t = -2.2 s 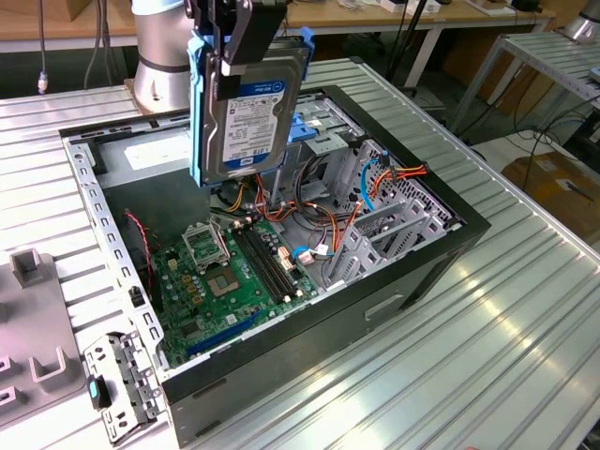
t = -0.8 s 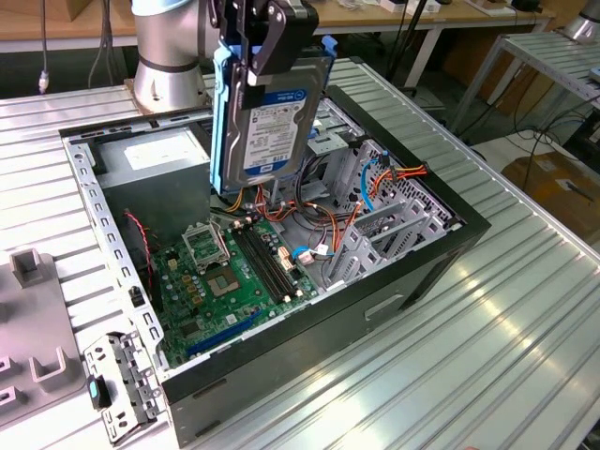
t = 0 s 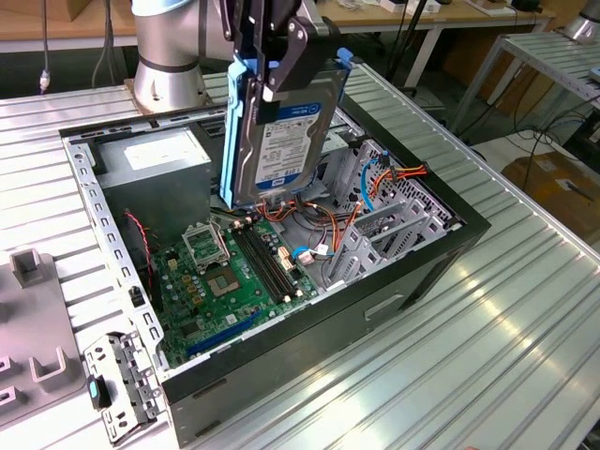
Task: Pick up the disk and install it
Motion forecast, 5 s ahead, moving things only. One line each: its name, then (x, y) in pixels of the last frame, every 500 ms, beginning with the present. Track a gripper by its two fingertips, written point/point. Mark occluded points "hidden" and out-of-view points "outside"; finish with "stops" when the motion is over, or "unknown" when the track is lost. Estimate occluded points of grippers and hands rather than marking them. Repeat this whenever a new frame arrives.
hard drive in blue caddy: (284, 130) (287, 130) (291, 130) (294, 130) (297, 130) (302, 134) (310, 137) (322, 135) (335, 131) (348, 127) (350, 127)
gripper: (252, 105)/(267, 123) (264, 104)/(279, 121) (265, 104)/(280, 121) (265, 104)/(280, 121) (266, 102)/(282, 120) (272, 109)/(288, 127) (281, 111)/(297, 129) (295, 108)/(312, 125) (310, 105)/(326, 122) (326, 102)/(343, 118) (329, 101)/(346, 117)

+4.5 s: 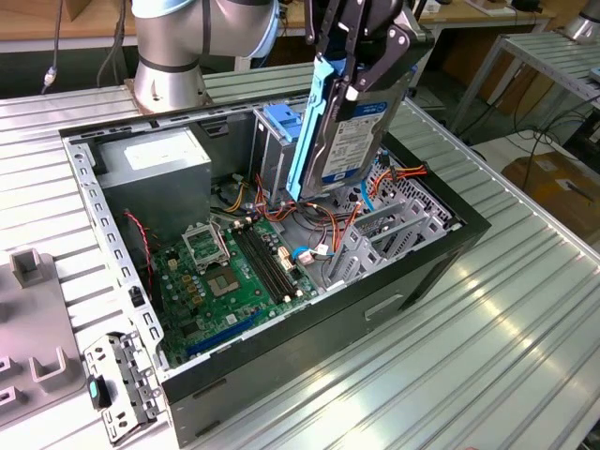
hard drive in blue caddy: (348, 127) (350, 127) (356, 133) (365, 143) (379, 144) (392, 146) (400, 148) (404, 150) (406, 151) (408, 153) (411, 154)
gripper: (326, 102)/(343, 118) (329, 101)/(346, 117) (335, 107)/(352, 123) (347, 117)/(365, 134) (363, 118)/(381, 135) (378, 119)/(396, 135) (388, 123)/(407, 140) (395, 127)/(414, 144) stops

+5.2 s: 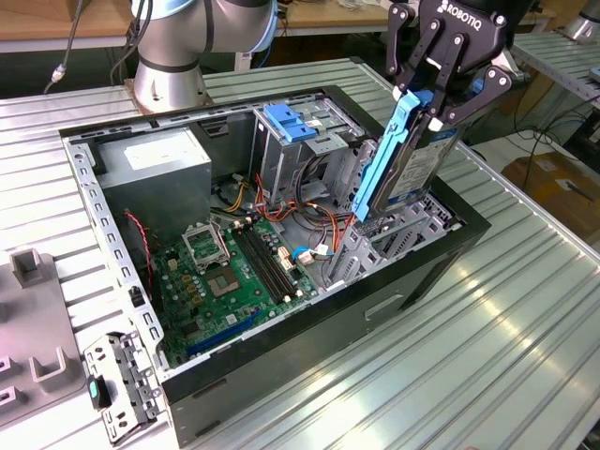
hard drive in blue caddy: (412, 155) (412, 156) (410, 160) (410, 164) (411, 167) (410, 169) (409, 170) (408, 172) (407, 174) stops
gripper: (400, 127)/(418, 144) (400, 128)/(419, 144) (399, 134)/(417, 150) (400, 137)/(418, 154) (400, 139)/(418, 155) (399, 142)/(417, 158) (398, 144)/(416, 160) (398, 146)/(415, 162) (397, 149)/(414, 165) (396, 150)/(413, 166) (394, 153)/(411, 169)

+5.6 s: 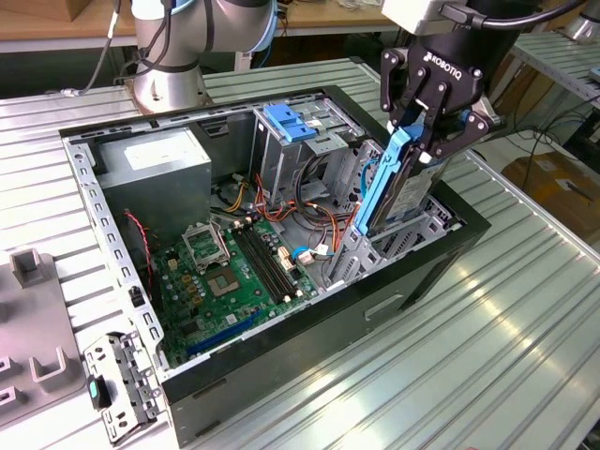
hard drive in blue caddy: (406, 179) (406, 179) (393, 205) (376, 240) stops
gripper: (394, 155)/(410, 171) (393, 155)/(410, 171) (392, 156)/(410, 173) (386, 164)/(407, 184) (388, 177)/(397, 185) (389, 186)/(390, 187) (386, 194)/(386, 194) (383, 198)/(383, 199) stops

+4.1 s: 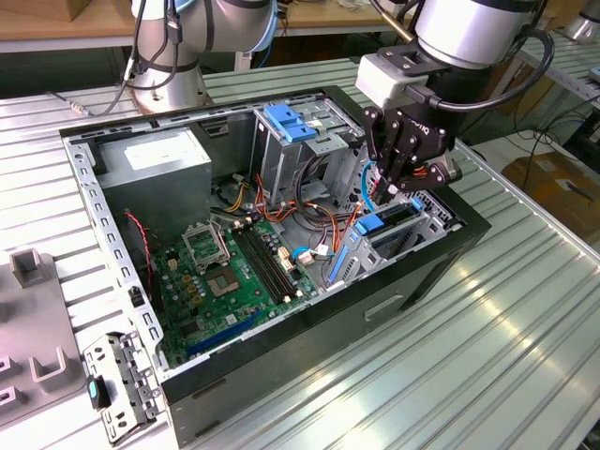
gripper: (383, 198)/(383, 199) (383, 199)/(383, 199) (383, 199)/(383, 199) (383, 199)/(383, 199) (387, 197)/(388, 197) (394, 194)/(395, 194) (402, 191)/(402, 191) (405, 188)/(406, 188) (420, 182)/(420, 182) (430, 176)/(431, 176) (431, 175)/(432, 175)

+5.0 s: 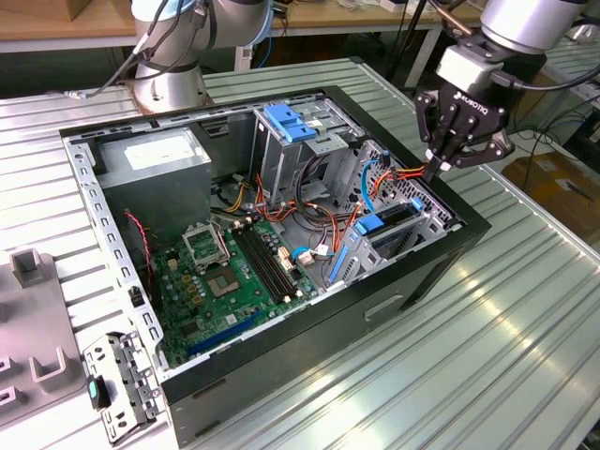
gripper: (431, 175)/(432, 175) (433, 172)/(434, 172) (435, 170)/(436, 170) (438, 168)/(439, 168) (442, 165)/(443, 166) (443, 163)/(444, 163) (443, 163)/(443, 163) (443, 163)/(443, 163) (442, 164)/(442, 164) (436, 162)/(447, 166) (433, 162)/(448, 167)

